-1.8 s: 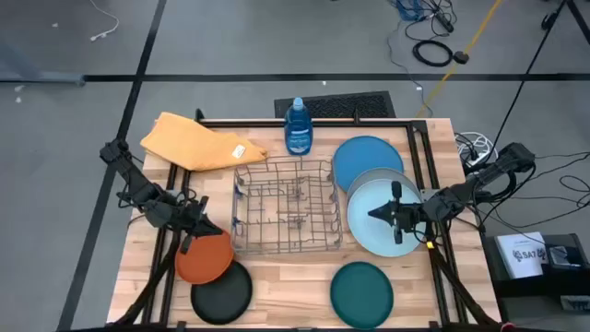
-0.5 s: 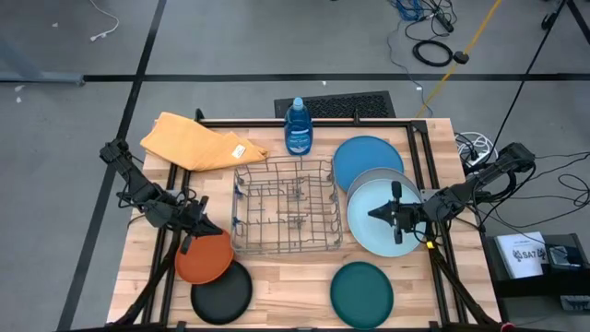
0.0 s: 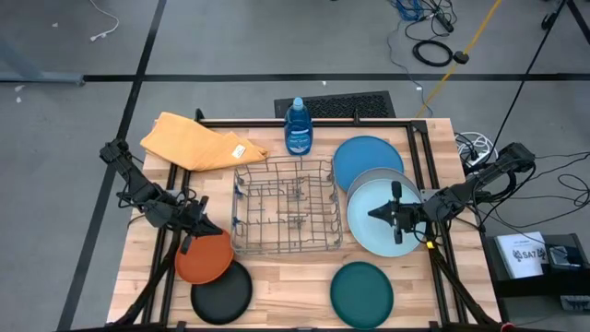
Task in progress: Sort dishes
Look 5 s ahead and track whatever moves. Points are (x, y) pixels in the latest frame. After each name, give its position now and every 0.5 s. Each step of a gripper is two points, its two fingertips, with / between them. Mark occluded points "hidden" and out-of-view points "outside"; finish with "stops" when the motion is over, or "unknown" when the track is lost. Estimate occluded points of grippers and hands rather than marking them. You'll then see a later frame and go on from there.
robot's left gripper: (222, 233)/(222, 233) (222, 233)/(222, 233) (222, 233)/(222, 233) (223, 230)/(223, 230) (215, 198)/(215, 198) (198, 198)/(198, 198) (202, 204)/(202, 204) (210, 209)/(208, 216) stops
robot's right gripper: (368, 214)/(368, 214) (368, 214)/(368, 214) (368, 214)/(368, 214) (402, 194)/(402, 194) (414, 181)/(414, 181) (377, 201)/(377, 200) (354, 203)/(354, 202) (354, 256)/(357, 242) (359, 252)/(366, 238) (362, 250)/(369, 236) (365, 246)/(372, 235)

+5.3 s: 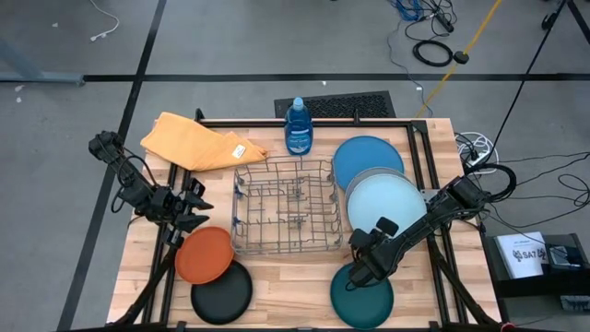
light blue plate: (387, 211) (382, 219) (379, 225) (380, 227) (369, 234) (355, 257) (300, 250) (271, 220) (252, 190) (243, 183) (233, 191)
grey plate: (383, 205) (379, 212) (376, 218) stops
robot's left gripper: (211, 207)/(208, 217) (211, 207)/(208, 217) (212, 208)/(209, 218) (212, 208)/(209, 218) (212, 208)/(209, 218) (211, 207)/(208, 217) (207, 201)/(203, 211) (199, 206)/(194, 217) (198, 206)/(192, 216) (176, 217)/(168, 228) (158, 232)/(149, 242)
robot's right gripper: (368, 241)/(371, 236) (369, 244)/(369, 244) (370, 254)/(370, 253) (372, 251)/(372, 250) (366, 264)/(366, 263) (370, 286)/(370, 286) (329, 286)/(329, 286) (306, 249)/(306, 249) (265, 218)/(265, 217) (244, 212)/(244, 212) (233, 215)/(233, 215)

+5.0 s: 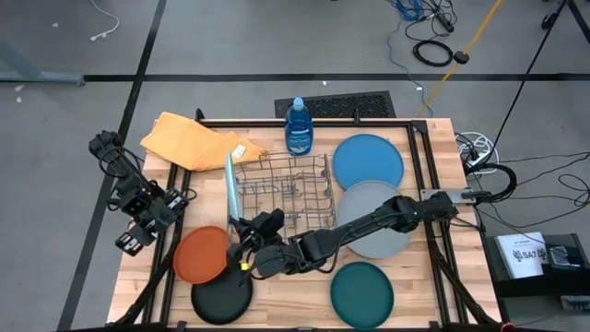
robot's right gripper: (233, 215)/(233, 215) (235, 211)/(235, 211) (229, 217)/(230, 216) (222, 222)/(233, 213) (225, 227)/(237, 211) (281, 231)/(293, 214) (321, 257)/(330, 243) (345, 267)/(355, 255) (341, 263)/(350, 252) (345, 244)/(354, 233) (356, 248)/(366, 239)

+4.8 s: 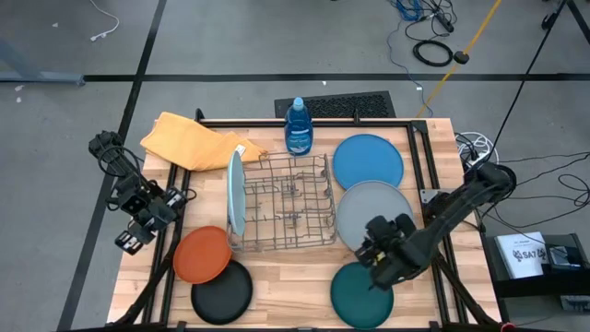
grey plate: (375, 219) (375, 219) (375, 219) (375, 218) (377, 217) (378, 217) (380, 216) (381, 216) (382, 216) (385, 215) (382, 208)
robot's right gripper: (365, 237)/(376, 228) (348, 250)/(357, 241) (347, 249)/(356, 240) (351, 243)/(359, 235) (350, 244)/(358, 235) (353, 244)/(364, 235) (356, 245)/(367, 236) (359, 246)/(368, 238) (361, 244)/(363, 242) (365, 241)/(365, 241) (364, 231)/(364, 231)

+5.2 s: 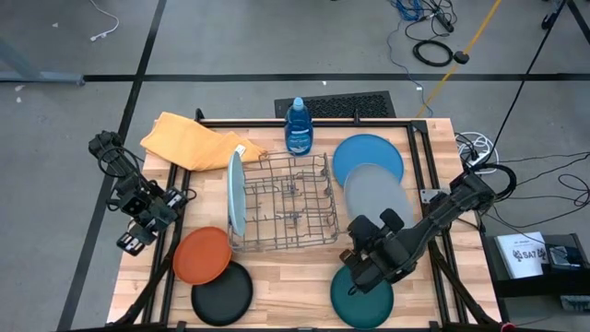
grey plate: (379, 203) (359, 185) (327, 159) (285, 177) (247, 185) (242, 181) (242, 180) (258, 186) (254, 188) (250, 191) (249, 193)
robot's left gripper: (159, 230)/(150, 240) (159, 230)/(150, 240) (159, 231)/(151, 241) (159, 230)/(150, 240) (159, 230)/(150, 240) (160, 229)/(151, 239) (163, 227)/(154, 237) (173, 222)/(165, 232) stops
robot's right gripper: (358, 229)/(358, 229) (343, 214)/(343, 214) (317, 205)/(317, 205) (270, 225)/(270, 225) (242, 230)/(242, 230) (230, 233)/(230, 233) (246, 219)/(246, 219) (262, 217)/(262, 217) (259, 216)/(259, 216) (253, 217)/(253, 217) (253, 216)/(253, 216)

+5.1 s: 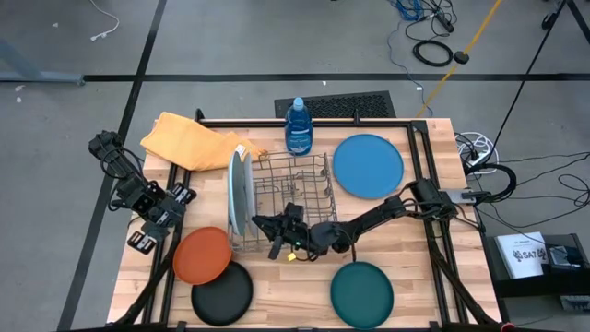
robot's right gripper: (253, 216)/(253, 216) (251, 216)/(251, 216) (248, 221)/(250, 216) (242, 226)/(247, 216) (247, 228)/(251, 214) (303, 215)/(310, 200) (351, 205)/(359, 194) (361, 213)/(365, 204) (362, 204)/(366, 194) (363, 199)/(366, 188) (366, 202)/(369, 193)

